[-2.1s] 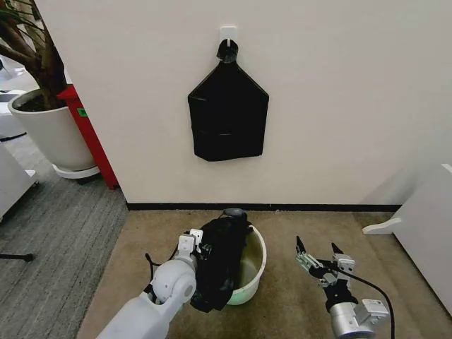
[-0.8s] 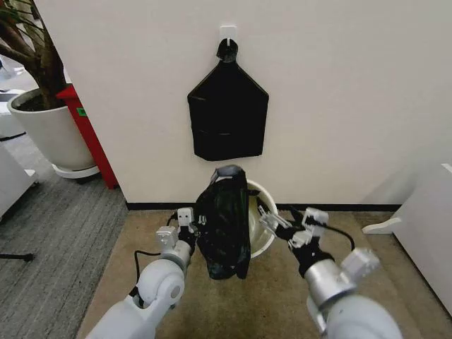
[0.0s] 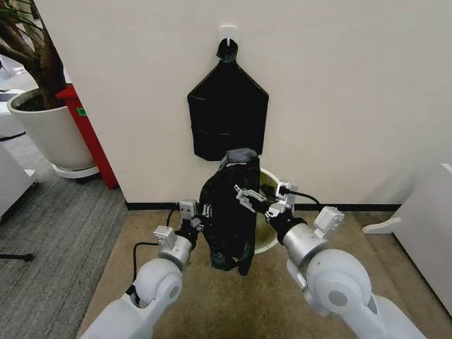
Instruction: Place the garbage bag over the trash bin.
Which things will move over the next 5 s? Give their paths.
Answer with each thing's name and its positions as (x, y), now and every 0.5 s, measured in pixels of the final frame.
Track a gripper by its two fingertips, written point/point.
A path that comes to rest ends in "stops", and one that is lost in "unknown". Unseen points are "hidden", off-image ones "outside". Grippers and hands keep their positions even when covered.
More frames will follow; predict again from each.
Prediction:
black garbage bag: (232, 210) (234, 208) (235, 206) (235, 205) (234, 203) (235, 203) (241, 200) (245, 201) stops
robot's right gripper: (258, 185)/(235, 179) (262, 187)/(238, 181) (253, 183)/(235, 178) (246, 181)/(238, 179) (245, 177)/(244, 177) (256, 172)/(256, 172) (280, 165)/(280, 165) (291, 182)/(291, 182) (296, 180)/(290, 182) (303, 176)/(290, 171) (302, 191)/(290, 176)

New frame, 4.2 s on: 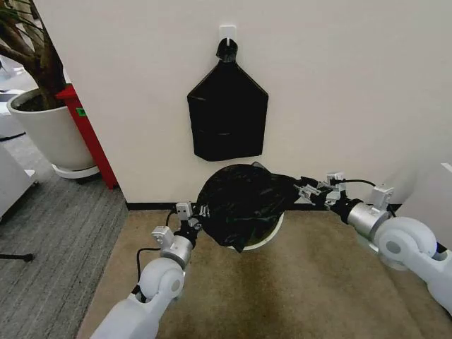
black garbage bag: (245, 202) (246, 202) (246, 202) (246, 202) (245, 197) (244, 193) (244, 189) (248, 187) (250, 185) stops
white trash bin: (242, 208) (242, 209) (243, 210) (244, 211) (242, 208) (241, 205) (241, 203) (244, 202) (246, 200) stops
robot's left gripper: (208, 197)/(209, 196) (209, 199)/(209, 199) (212, 198)/(212, 198) (212, 200)/(213, 200) (211, 207)/(211, 207) (210, 201)/(210, 201) (209, 193)/(210, 193) (211, 192)/(212, 192) (211, 190)/(212, 190) (210, 186)/(211, 186) (213, 186)/(214, 186)
robot's right gripper: (300, 177)/(289, 180) (303, 182)/(290, 171) (303, 197)/(292, 179) (295, 195)/(288, 175) (294, 187)/(292, 166) (295, 196)/(280, 184) (270, 198)/(249, 193) (275, 203)/(253, 198) (275, 206)/(254, 202) (281, 208)/(259, 202) (278, 204)/(256, 197)

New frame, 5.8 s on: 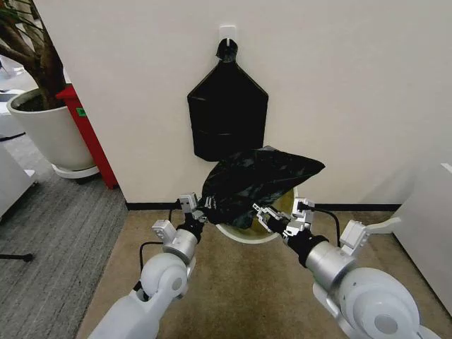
black garbage bag: (254, 182) (246, 189) (243, 191) (240, 193) (242, 194) (242, 194) (237, 191) (242, 197) (248, 199) stops
white trash bin: (250, 199) (245, 198) (240, 196) (237, 194) (240, 196) (240, 196) (235, 193) (240, 196) (245, 193) stops
robot's left gripper: (215, 187)/(216, 187) (210, 189)/(211, 189) (203, 187)/(203, 187) (203, 187)/(204, 187) (209, 193)/(209, 192) (206, 192)/(207, 192) (197, 185)/(198, 185) (206, 184)/(207, 184) (214, 177)/(215, 177) (213, 173)/(214, 173) (212, 173)/(213, 173)
robot's right gripper: (261, 202)/(252, 199) (251, 211)/(251, 211) (261, 234)/(261, 234) (272, 234)/(272, 234) (281, 228)/(281, 228) (281, 226)/(275, 226) (313, 216)/(288, 219) (313, 158)/(287, 155) (289, 160)/(265, 152) (289, 173)/(266, 164) (287, 176)/(264, 166)

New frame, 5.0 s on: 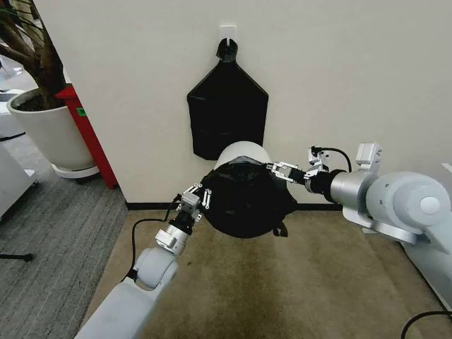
black garbage bag: (248, 198) (248, 197) (246, 196) (243, 198) (239, 201) (242, 201) (242, 194) (246, 201) (250, 206) (256, 209) (256, 209)
white trash bin: (244, 189) (244, 189) (244, 188) (241, 194) (239, 201) (241, 202) (242, 197) (245, 202) (250, 207) (256, 210) (256, 210)
robot's left gripper: (212, 173)/(213, 173) (213, 171)/(214, 171) (214, 170)/(215, 171) (209, 175)/(210, 175) (204, 194)/(204, 194) (208, 190)/(208, 190) (208, 185)/(208, 185) (210, 187)/(211, 187) (214, 182)/(214, 182) (220, 181)/(221, 182) (216, 183)/(216, 183)
robot's right gripper: (287, 176)/(264, 166) (295, 180)/(272, 170) (294, 172)/(273, 166) (300, 158)/(278, 153) (296, 174)/(279, 162) (294, 184)/(277, 171) (308, 192)/(289, 183) (306, 165)/(287, 156) (290, 172)/(272, 166) (299, 168)/(280, 161) (306, 166)/(287, 158)

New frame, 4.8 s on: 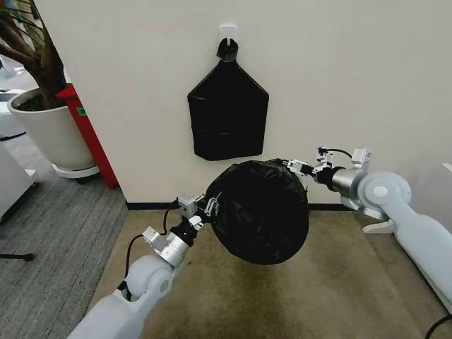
black garbage bag: (259, 210) (250, 208) (241, 205) (239, 204) (243, 206) (246, 208) (241, 209) (233, 209) (234, 208) (236, 207) (237, 204)
white trash bin: (258, 211) (252, 209) (245, 206) (244, 206) (247, 208) (250, 209) (243, 208) (234, 208) (235, 208) (237, 207) (237, 205)
robot's left gripper: (221, 182)/(221, 183) (207, 185)/(208, 185) (203, 205)/(203, 204) (211, 220)/(212, 219) (215, 220)/(215, 219) (215, 219)/(215, 218) (210, 215)/(211, 215) (198, 209)/(199, 208) (201, 205)/(202, 204) (205, 202)/(206, 202) (205, 197)/(205, 197)
robot's right gripper: (301, 167)/(283, 160) (312, 167)/(294, 157) (310, 205)/(293, 196) (303, 236)/(283, 225) (298, 244)/(278, 230) (313, 263)/(292, 250) (305, 256)/(285, 242) (319, 195)/(289, 194) (250, 187)/(234, 190) (230, 192)/(230, 192) (233, 192)/(233, 192)

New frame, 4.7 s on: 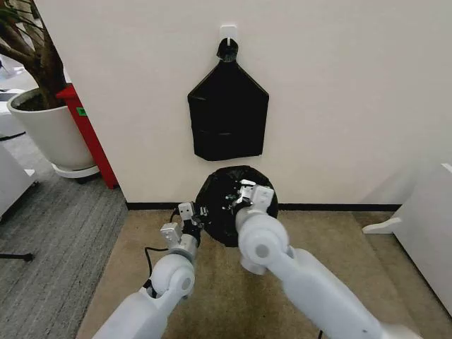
black garbage bag: (237, 206) (237, 202) (237, 199) (237, 196) (237, 199) (237, 201) (235, 200) (234, 198) (236, 199) (236, 199) (231, 195)
white trash bin: (237, 206) (237, 204) (237, 201) (237, 198) (239, 200) (240, 201) (237, 201) (237, 199) (238, 199) (239, 199) (234, 195)
robot's left gripper: (204, 200)/(205, 200) (205, 195)/(206, 195) (200, 192)/(201, 192) (200, 188)/(201, 188) (202, 191)/(202, 191) (203, 191)/(204, 190) (199, 191)/(200, 190) (199, 190)/(200, 190) (200, 189)/(200, 189) (202, 190)/(202, 190) (197, 186)/(198, 186)
robot's right gripper: (231, 194)/(231, 194) (235, 194)/(235, 194) (235, 197)/(235, 197) (237, 198)/(236, 198) (234, 188)/(233, 188) (236, 189)/(236, 189) (244, 197)/(244, 197) (235, 199)/(235, 199) (231, 205)/(231, 205) (227, 191)/(227, 191) (227, 187)/(218, 185)

